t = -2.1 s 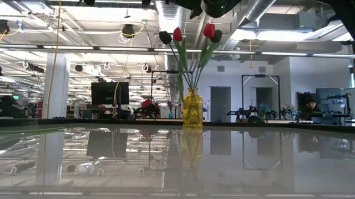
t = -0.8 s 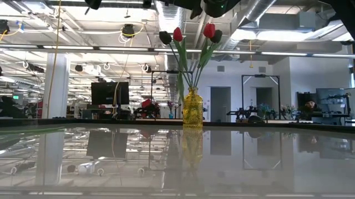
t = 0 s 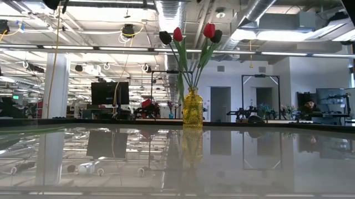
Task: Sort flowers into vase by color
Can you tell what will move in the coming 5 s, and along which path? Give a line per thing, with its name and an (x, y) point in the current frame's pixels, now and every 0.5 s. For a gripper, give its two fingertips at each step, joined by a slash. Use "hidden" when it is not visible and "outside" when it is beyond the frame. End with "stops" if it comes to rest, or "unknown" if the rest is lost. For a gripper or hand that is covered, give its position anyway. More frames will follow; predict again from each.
robot's left gripper: outside outside outside outside outside outside outside (80, 0)/outside (80, 2)/outside (76, 9)/outside (76, 9)/outside
robot's right gripper: outside outside outside outside outside outside outside outside outside outside/(93, 22) (48, 60)/(44, 63)

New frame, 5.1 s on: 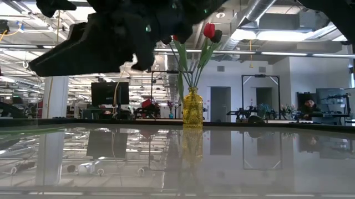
white tulip with green stem: (17, 132) (17, 132) (17, 132) (17, 132) (17, 132) (17, 132) (17, 132) (31, 108) (46, 92) (55, 133) (56, 134)
robot's right gripper: (40, 68)/(36, 64) (3, 70)/(7, 63) outside outside outside outside outside outside (89, 97)/(89, 97) (98, 126)/(97, 128) (103, 122)/(96, 123)

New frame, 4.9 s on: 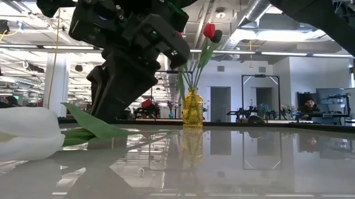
white tulip with green stem: (55, 133) (61, 136) (73, 138) (73, 138) (73, 138) hidden hidden hidden hidden hidden hidden
robot's left gripper: (76, 5)/outside (76, 5)/outside (75, 6)/outside (75, 7)/outside (75, 7)/outside outside outside outside outside outside outside
robot's right gripper: (99, 122)/(95, 123) (112, 82)/(100, 87) (160, 82)/(145, 90) (156, 123)/(137, 122) (153, 146)/(148, 145) (144, 39)/(144, 39) outside outside outside outside outside

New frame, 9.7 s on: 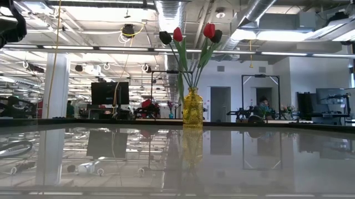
robot's left gripper: outside outside outside outside outside outside outside outside (92, 11)/(91, 6) (96, 38)/(95, 34) (96, 59)/(96, 56)
robot's right gripper: outside outside outside outside outside outside outside (186, 20)/(186, 20) (198, 26)/(198, 27) (207, 24)/(207, 25) (219, 29)/(219, 29)

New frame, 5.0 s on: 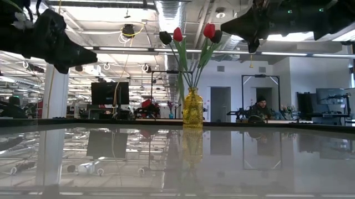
robot's right gripper: (219, 29)/(219, 29) (219, 29)/(219, 30) (220, 57)/(220, 57) (254, 67)/(254, 67) (264, 80)/(264, 80) (267, 93)/(267, 93) stops

